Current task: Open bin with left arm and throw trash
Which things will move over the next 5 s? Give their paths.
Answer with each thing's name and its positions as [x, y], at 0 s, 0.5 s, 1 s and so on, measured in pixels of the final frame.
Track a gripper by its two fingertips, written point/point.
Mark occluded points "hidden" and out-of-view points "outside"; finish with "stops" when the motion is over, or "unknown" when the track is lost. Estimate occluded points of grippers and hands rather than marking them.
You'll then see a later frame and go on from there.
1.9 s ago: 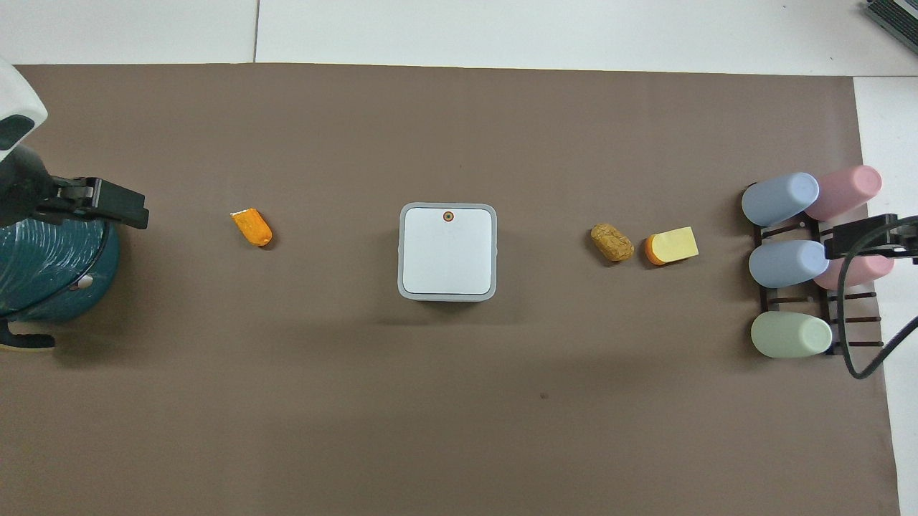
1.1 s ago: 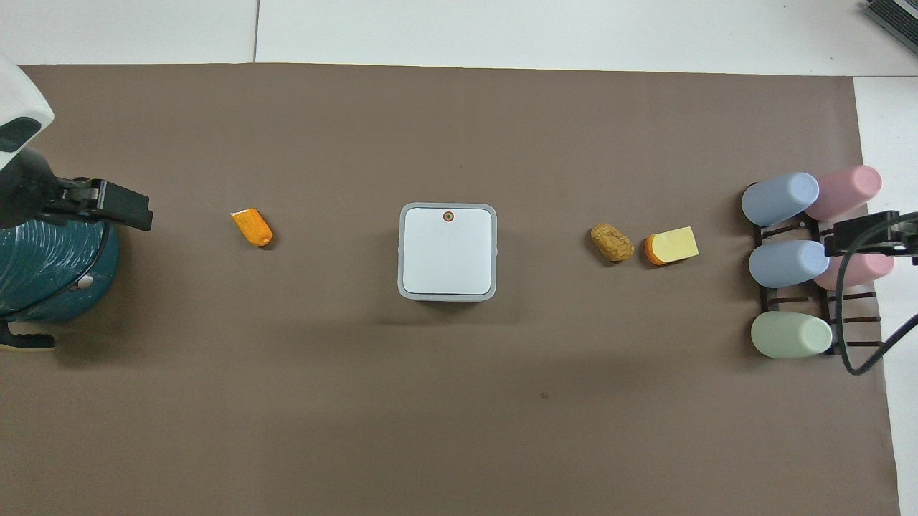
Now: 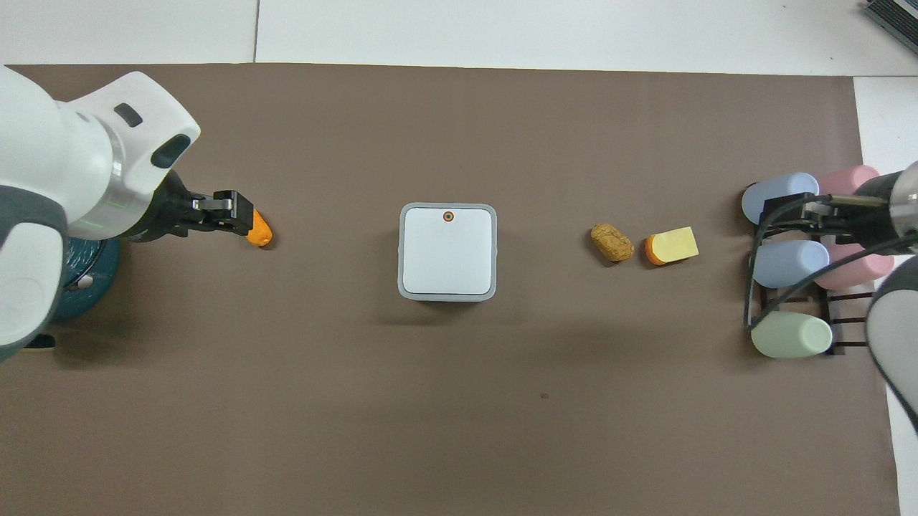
white bin lid: [448, 251] [448, 251] [448, 251] [448, 251] [448, 251] [448, 251] [448, 251] [448, 251] [448, 255] [448, 275] [448, 284]
yellow wedge with orange rind: [671, 245] [671, 245] [671, 245] [671, 245] [674, 246] [678, 245] [687, 234] [694, 228] [688, 221] [622, 213] [533, 213]
robot's left gripper: [244, 224]/[184, 227] [310, 229]/[309, 230] [375, 218]/[375, 219] [406, 206]/[405, 206] [434, 209]/[433, 209] [439, 209]/[438, 210] [448, 218]/[447, 218] [448, 219]/[447, 219] [440, 214]/[439, 215] [376, 200]/[376, 200] [291, 174]/[290, 175]
robot's right gripper: [837, 234]/[764, 222] [741, 245]/[686, 215] [699, 246]/[653, 220] [699, 262]/[652, 240] [679, 256]/[662, 248] [675, 251]/[672, 250] [687, 235]/[684, 234] [687, 222]/[684, 221] [709, 224]/[705, 223] [653, 217]/[649, 216] [529, 209]/[525, 208]

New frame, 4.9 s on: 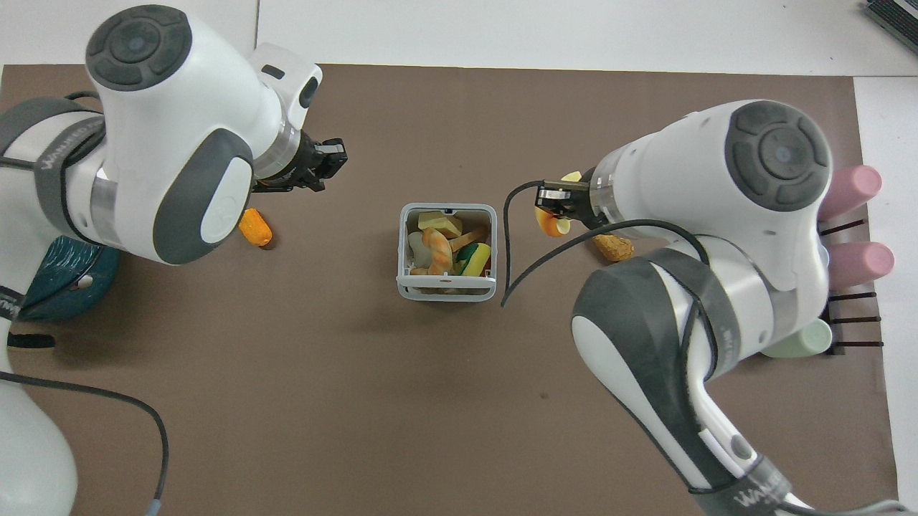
orange carrot piece: [252, 226] [252, 226] [252, 226] [252, 226] [252, 226] [255, 221] [303, 207] [391, 228] [437, 247] hidden hidden
yellow wedge with orange rind: [561, 206] [449, 234] [436, 246] [429, 258] [422, 256] [417, 251] [417, 249] [425, 252] stops
robot's left gripper: [315, 181]/[314, 181] [266, 172]/[243, 177] [263, 194]/[224, 202] [265, 208]/[229, 219] [269, 210]/[236, 225] [265, 210]/[245, 219] [293, 182]/[271, 191] [402, 214]/[379, 225] [447, 232]/[424, 242] [467, 229]/[418, 250] [469, 226]/[421, 248]
robot's right gripper: [561, 211]/[558, 211] [469, 226]/[466, 225] [441, 250]/[438, 249] [441, 258]/[426, 254] [462, 256]/[408, 239] [505, 220]/[448, 202] [623, 169]/[563, 168] [699, 189]/[653, 217] [656, 205]/[618, 238] [633, 221]/[598, 254] [619, 231]/[600, 248]

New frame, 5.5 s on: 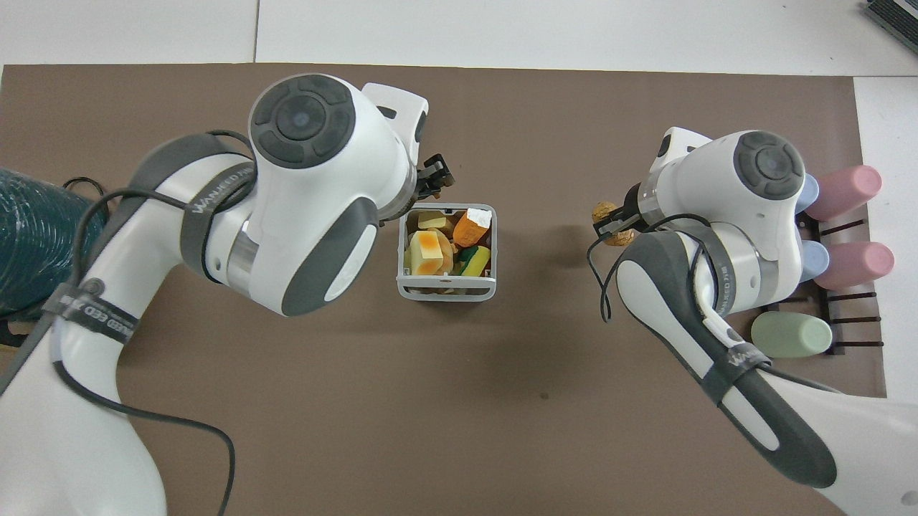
brown potato-like lump: [614, 224] [563, 206] [498, 216] [469, 230] [459, 241] stops
robot's left gripper: [431, 189]/[380, 216] [323, 165]/[266, 183] [218, 170]/[154, 174] [172, 182]/[97, 174] [168, 215]/[92, 206] [169, 211]/[93, 201] [171, 211]/[94, 201] [171, 207]/[94, 197] [171, 198]/[94, 188] stops
robot's right gripper: [618, 217]/[600, 226] [576, 194]/[555, 197] [503, 214]/[480, 213] [476, 229]/[453, 228] [462, 241]/[440, 239] [462, 240]/[440, 239] [472, 238]/[430, 235] [490, 218]/[432, 213] [628, 161]/[564, 154] [751, 180]/[678, 176] [877, 229]/[797, 226]

